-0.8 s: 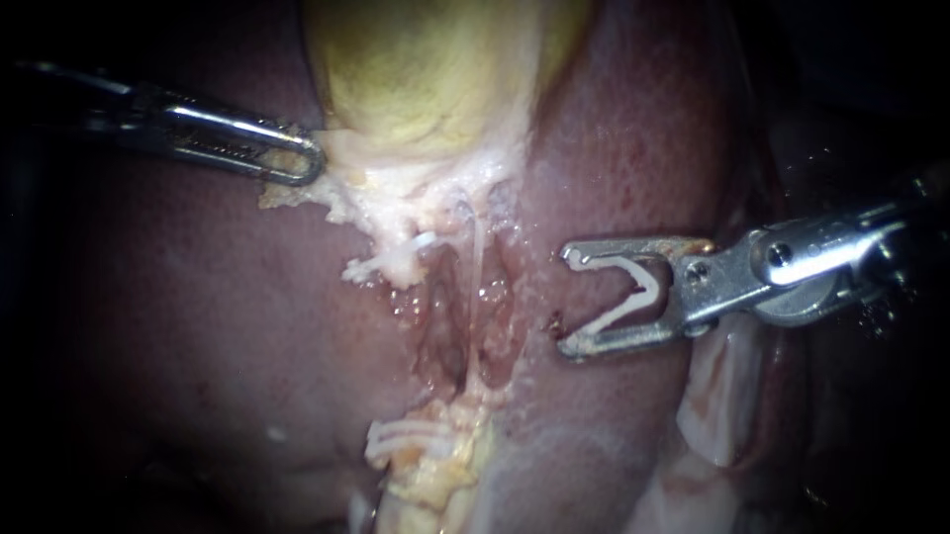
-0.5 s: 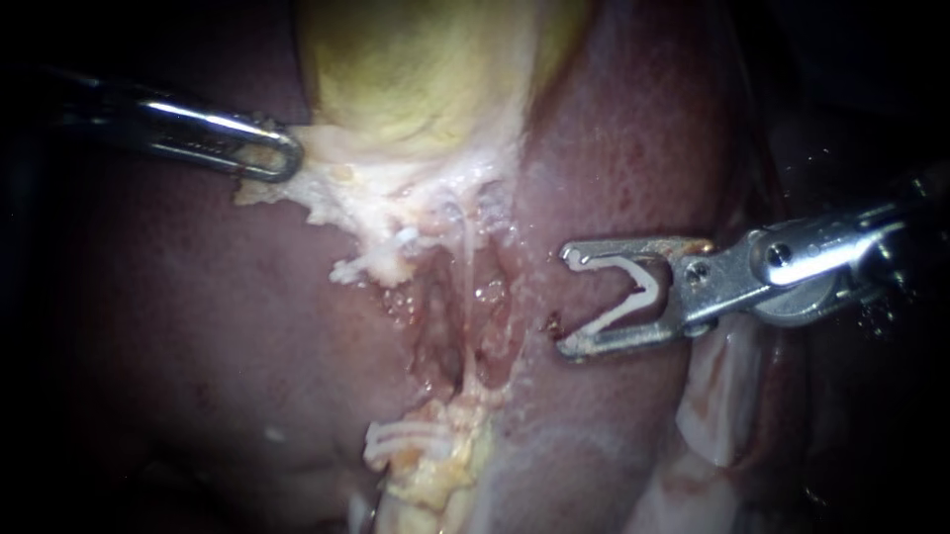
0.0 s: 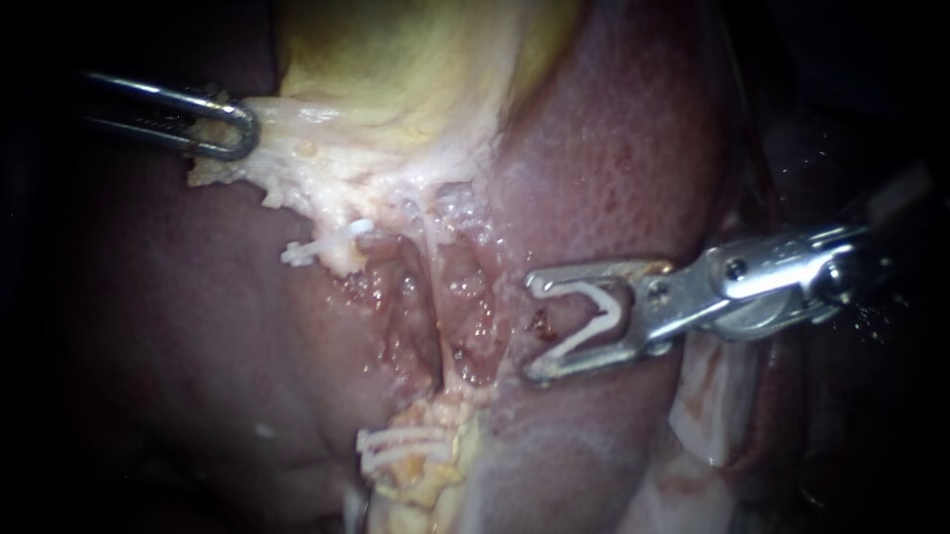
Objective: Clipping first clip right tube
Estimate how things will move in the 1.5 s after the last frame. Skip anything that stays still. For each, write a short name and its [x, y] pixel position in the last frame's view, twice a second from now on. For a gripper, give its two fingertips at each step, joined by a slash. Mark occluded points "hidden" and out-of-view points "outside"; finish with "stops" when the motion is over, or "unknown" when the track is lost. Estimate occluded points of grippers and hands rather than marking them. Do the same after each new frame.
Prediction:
white surgical clip: [574, 323] [508, 348] [461, 359] [457, 378]
right gripper: [527, 280]/[525, 374] [470, 312]/[467, 396] [419, 328]/[421, 404] [404, 347]/[414, 423]

